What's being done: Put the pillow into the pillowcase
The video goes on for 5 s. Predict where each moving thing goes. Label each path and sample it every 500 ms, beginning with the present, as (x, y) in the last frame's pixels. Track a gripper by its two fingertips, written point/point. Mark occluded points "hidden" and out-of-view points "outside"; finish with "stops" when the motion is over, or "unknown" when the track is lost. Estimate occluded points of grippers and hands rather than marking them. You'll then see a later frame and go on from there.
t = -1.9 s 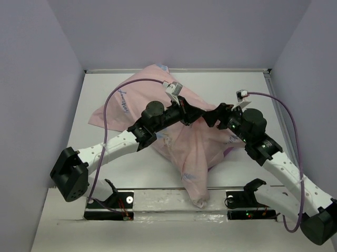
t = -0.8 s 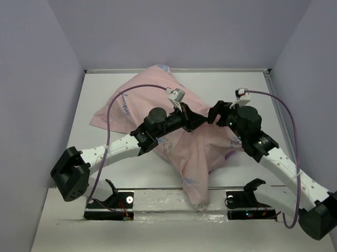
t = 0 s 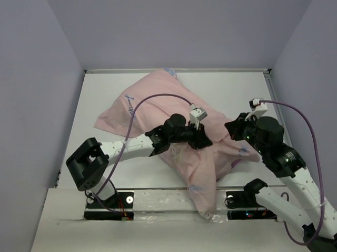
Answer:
pillow in pink and purple Elsa pillowcase: (175, 131) (173, 123) (171, 116) (169, 110) (171, 111) (171, 111) (172, 110) (165, 125) (156, 144) (161, 131) (161, 120)
robot's left gripper: (211, 142)/(213, 144) (190, 117)/(201, 127) (122, 123)/(134, 116) (110, 124)/(118, 114) (109, 123)/(115, 112) (113, 119)/(117, 108) (118, 112)/(118, 112) (99, 99)/(99, 99) (84, 89)/(84, 89) (106, 87)/(116, 77) (95, 97)/(106, 87)
robot's right gripper: (225, 123)/(225, 123) (207, 122)/(207, 122) (207, 90)/(208, 90) (199, 105)/(206, 103) (214, 106)/(224, 107) (217, 138)/(229, 141) (204, 146)/(208, 147) (213, 135)/(213, 135) (228, 122)/(228, 122) (220, 94)/(228, 101) (223, 78)/(235, 84)

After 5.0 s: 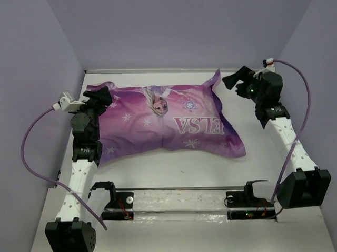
pillow in pink and purple Elsa pillowcase: (161, 120) (161, 122) (188, 123) (197, 124) (197, 124) (197, 123) (192, 123) stops
robot's left gripper: (95, 97)/(106, 87) (84, 118)/(93, 104) (119, 110)/(130, 100) (110, 126)/(120, 116) (120, 110)/(127, 102) (129, 95)/(129, 95) (116, 97)/(116, 97) (110, 107)/(118, 97) (112, 134)/(121, 123) (114, 144)/(123, 133) (119, 137)/(119, 137)
robot's right gripper: (223, 78)/(234, 84) (213, 109)/(220, 113) (228, 100)/(234, 102) (218, 100)/(229, 104) (225, 95)/(236, 99) (222, 96)/(232, 100) (224, 99)/(231, 103) (233, 89)/(243, 93) (259, 94)/(267, 105) (256, 91)/(258, 97) (261, 88)/(261, 88)

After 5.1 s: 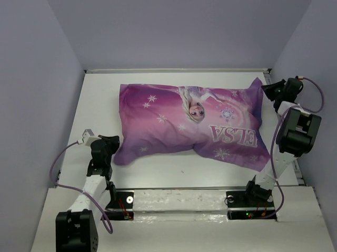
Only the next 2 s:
robot's left gripper: (117, 136)/(117, 136) (113, 135)/(113, 135) (99, 119)/(107, 108) (126, 98)/(138, 94) (91, 95)/(108, 109)
robot's right gripper: (262, 86)/(262, 86) (264, 89)/(264, 89) (252, 68)/(259, 74) (247, 81)/(247, 81) (301, 114)/(323, 106)

